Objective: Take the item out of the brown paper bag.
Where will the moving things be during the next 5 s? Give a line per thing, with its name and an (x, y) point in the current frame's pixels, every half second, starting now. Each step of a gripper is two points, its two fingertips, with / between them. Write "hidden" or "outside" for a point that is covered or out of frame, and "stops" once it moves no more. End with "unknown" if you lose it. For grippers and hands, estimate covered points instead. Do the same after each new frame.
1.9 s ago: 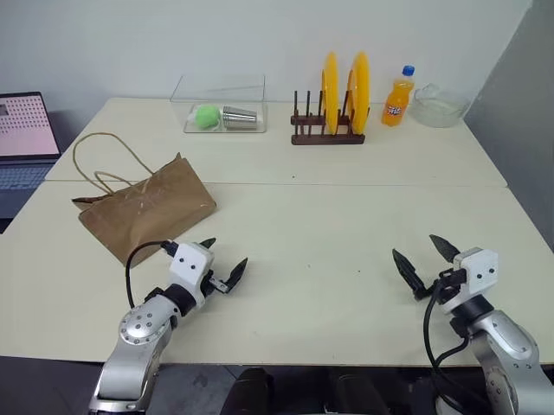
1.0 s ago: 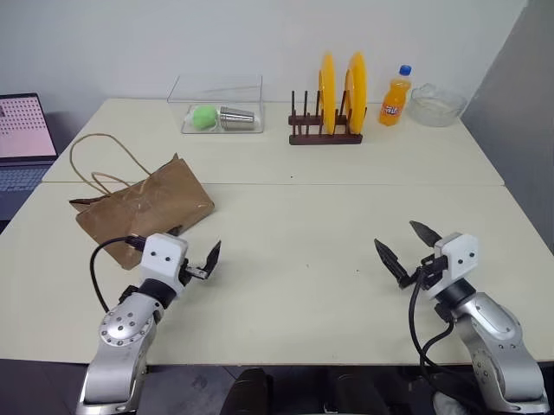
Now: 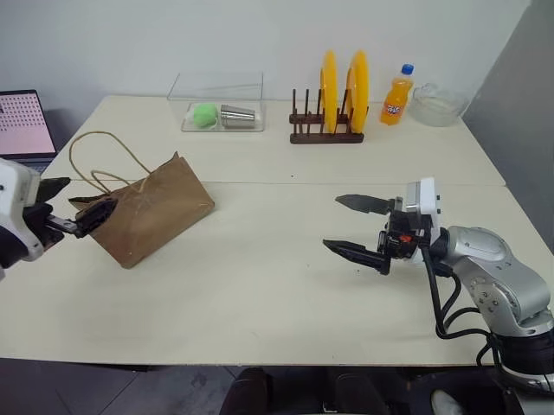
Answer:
brown paper bag: (145, 209) (145, 209) (142, 210) (158, 207) (203, 197) (270, 192) (296, 187) (307, 189) stops
left gripper: (71, 180)/(118, 201) (78, 179)/(112, 201) (106, 184)/(128, 203) (133, 188)/(143, 197) (185, 180)/(187, 184) (257, 173)/(258, 176) (284, 169)/(285, 172) (295, 170)/(296, 173) (299, 161)/(296, 185) (292, 153)/(289, 174) (282, 146)/(281, 157)
right gripper: (323, 240)/(335, 199) (313, 246)/(323, 196) (307, 247)/(313, 195) (312, 256)/(314, 202) (322, 264)/(324, 210) (339, 260)/(352, 214) (350, 254)/(370, 215) (354, 253)/(376, 215) (358, 249)/(381, 213) (360, 245)/(385, 208) (360, 241)/(387, 201)

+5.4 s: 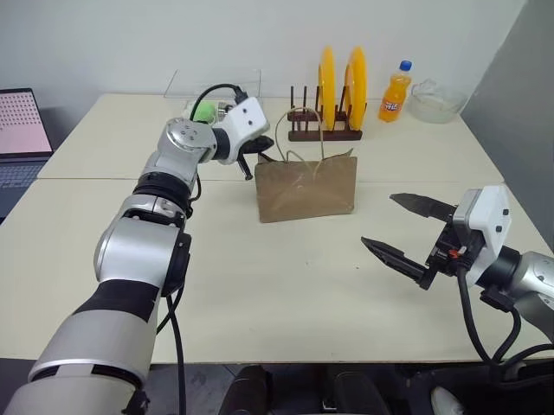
brown paper bag: (307, 188) (309, 195) (315, 212) (317, 219) (318, 223) (318, 224) (318, 224) (318, 224) (317, 222) (318, 216) (318, 214)
left gripper: (274, 141)/(274, 144) (283, 174)/(284, 178) (286, 207)/(286, 210) (281, 208)/(279, 218) (274, 202)/(269, 219) (284, 234)/(273, 253) (303, 276)/(286, 294) (313, 289)/(302, 299) (313, 269)/(313, 272) (309, 234)/(311, 239) (309, 231)/(308, 234)
right gripper: (361, 238)/(390, 196) (367, 256)/(391, 211) (371, 259)/(394, 213) (371, 261)/(394, 215) (371, 263)/(394, 218) (369, 282)/(391, 236) (370, 305)/(390, 259) (373, 311)/(392, 265) (366, 316)/(383, 268) (339, 317)/(351, 268) (313, 296)/(319, 263)

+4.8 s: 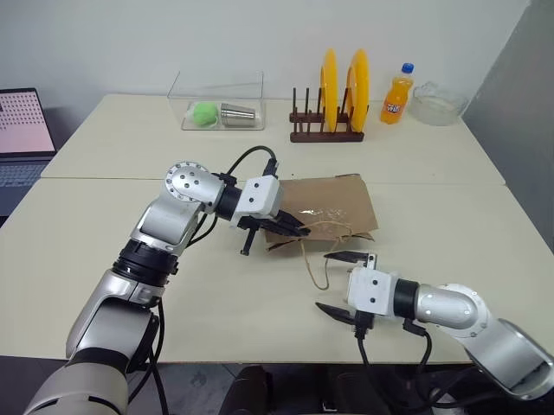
left gripper: (310, 230)/(309, 233) (308, 231)/(306, 235) (310, 210)/(308, 214) (315, 177)/(314, 181) (314, 138)/(313, 143) (320, 162)/(319, 166) stops
right gripper: (315, 303)/(323, 256) (309, 287)/(313, 273) (312, 285)/(313, 281) (314, 288)/(315, 284) (317, 290)/(317, 287) (330, 312)/(336, 278) (316, 252)/(329, 213) (297, 237)/(307, 204) (294, 240)/(302, 210) (299, 238)/(304, 213) (300, 239)/(304, 216)

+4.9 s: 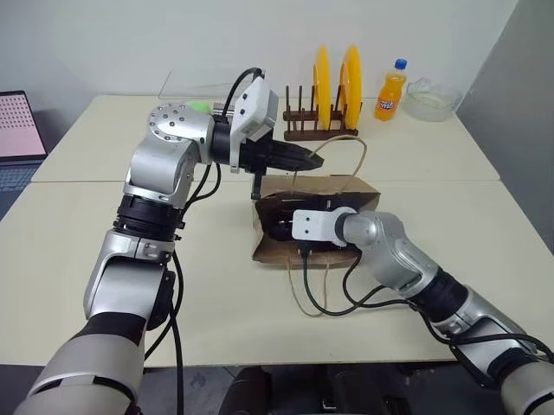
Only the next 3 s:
brown paper bag: (313, 220) (313, 213) (311, 211) (310, 211) (310, 206) (309, 191) (305, 182)
cola bottle with red label: (308, 227) (317, 227) (398, 228) (450, 235) (444, 243) stops
left gripper: (325, 160)/(323, 164) (321, 164)/(319, 169) (320, 170)/(318, 175) (320, 174)/(318, 178) (316, 166)/(314, 172) (293, 126)/(297, 145) (252, 85)/(267, 124)
right gripper: (299, 239)/(303, 216) (303, 239)/(306, 214) (386, 243)/(397, 216) (438, 251)/(455, 223) (417, 251)/(437, 215) (356, 220)/(381, 176) (359, 207)/(390, 169)

